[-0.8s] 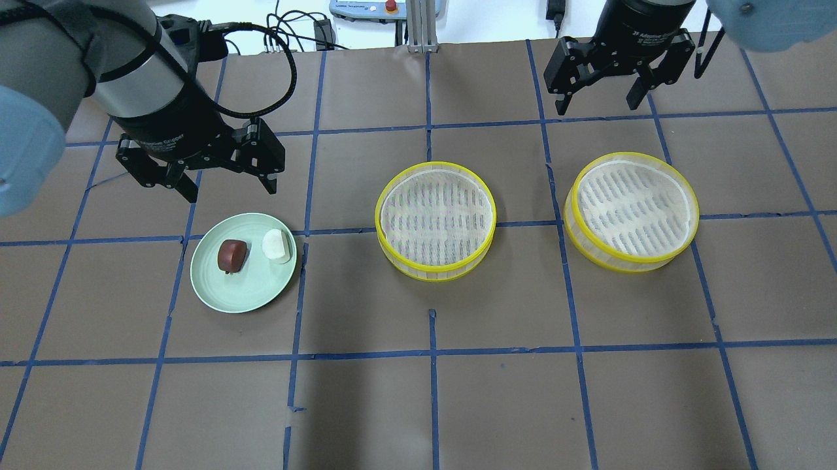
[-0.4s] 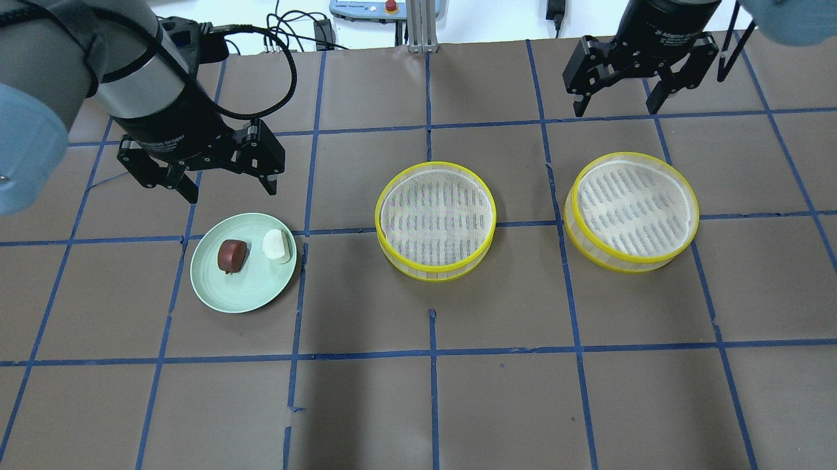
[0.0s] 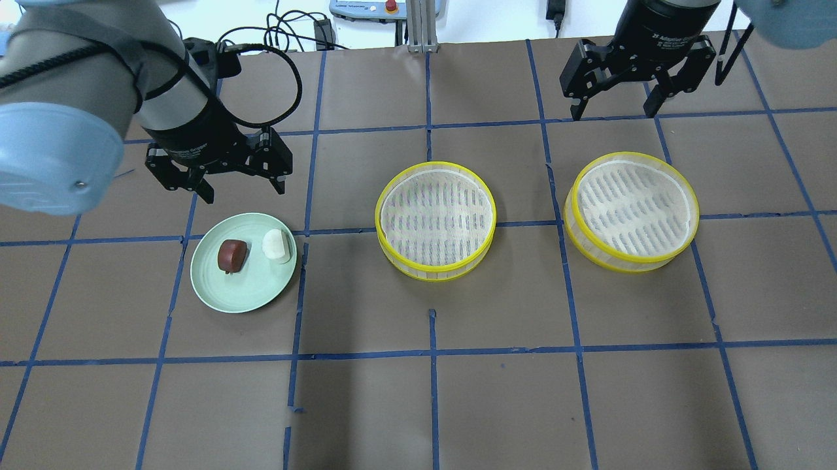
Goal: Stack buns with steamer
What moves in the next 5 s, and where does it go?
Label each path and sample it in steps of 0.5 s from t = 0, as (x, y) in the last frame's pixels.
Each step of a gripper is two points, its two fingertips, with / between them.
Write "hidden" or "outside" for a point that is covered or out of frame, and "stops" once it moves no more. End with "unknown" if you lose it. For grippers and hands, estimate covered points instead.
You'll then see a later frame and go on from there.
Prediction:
white bun: (276, 245) (276, 245) (276, 245) (276, 245) (296, 239) (340, 226) (383, 213) (405, 215) (403, 232) (403, 239) (403, 239)
robot's left gripper: (215, 199)/(280, 190) (224, 232)/(276, 222) (244, 253)/(289, 244) (259, 254)/(283, 249) (268, 235)/(270, 235) (326, 213)/(328, 213) (403, 211)/(409, 208) (368, 214)/(404, 198) (333, 215)/(381, 201) (253, 233)/(302, 228) (207, 249)/(254, 251)
robot's right gripper: (575, 116)/(643, 114) (571, 123)/(638, 122) (564, 128)/(628, 127) (567, 115)/(631, 115) (582, 120)/(647, 121) (577, 135)/(640, 136) (581, 125)/(644, 125) (580, 132)/(642, 132) (611, 132)/(672, 132) (658, 146)/(714, 146) (675, 195)/(724, 194)

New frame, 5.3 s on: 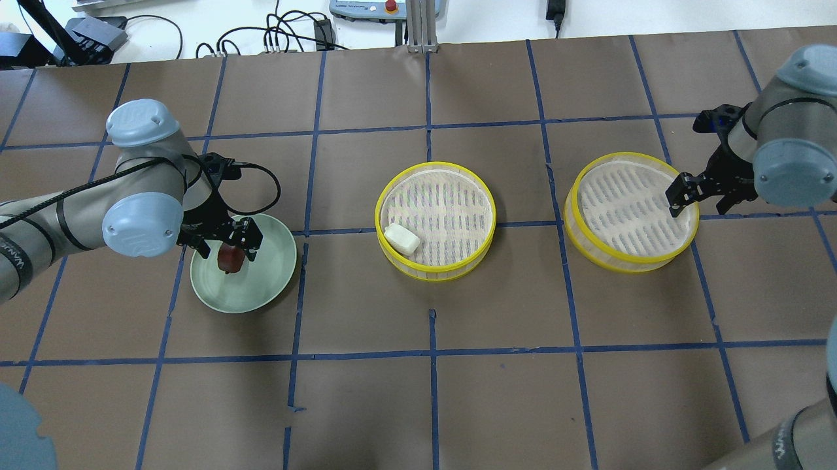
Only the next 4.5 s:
brown bun: (232, 256) (232, 253) (255, 228) (290, 192) (345, 188) (376, 187) (388, 199) (447, 205) (457, 211) (455, 210)
yellow-rimmed steamer tray: (632, 210) (638, 210) (601, 197) (538, 178) (466, 181) (438, 200) stops
robot's left gripper: (211, 256)/(254, 258) (224, 258)/(248, 258) (230, 238)/(241, 237) (280, 192)/(292, 191) (342, 187)/(354, 185) (370, 185)/(383, 182) (365, 184)/(396, 178) (351, 177)/(404, 168) (290, 186)/(352, 181) (234, 175)/(300, 172)
robot's right gripper: (673, 214)/(719, 212) (689, 217)/(701, 216) (694, 185)/(699, 185) (602, 172)/(607, 172) (525, 186)/(530, 187) (496, 207)/(501, 208) (493, 211)/(498, 211) (489, 200)/(514, 202) (549, 155)/(603, 158) (592, 128)/(661, 123)

